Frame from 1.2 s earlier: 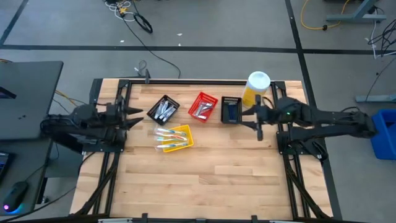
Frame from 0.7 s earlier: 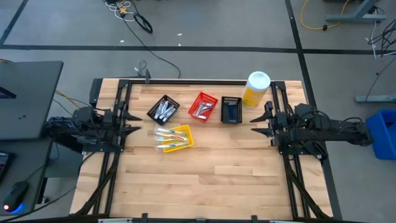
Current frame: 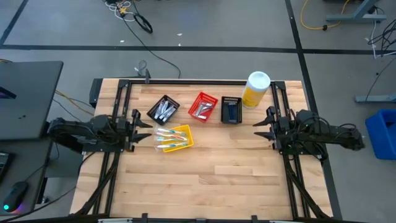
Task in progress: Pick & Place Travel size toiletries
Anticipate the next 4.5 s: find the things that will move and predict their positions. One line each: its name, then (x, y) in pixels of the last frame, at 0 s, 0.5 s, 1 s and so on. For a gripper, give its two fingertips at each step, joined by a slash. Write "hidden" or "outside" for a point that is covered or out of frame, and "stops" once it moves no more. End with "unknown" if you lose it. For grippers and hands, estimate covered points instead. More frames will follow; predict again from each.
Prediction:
robot's right gripper: (254, 132)/(253, 125) (251, 130)/(251, 123) (249, 118)/(251, 113) stops

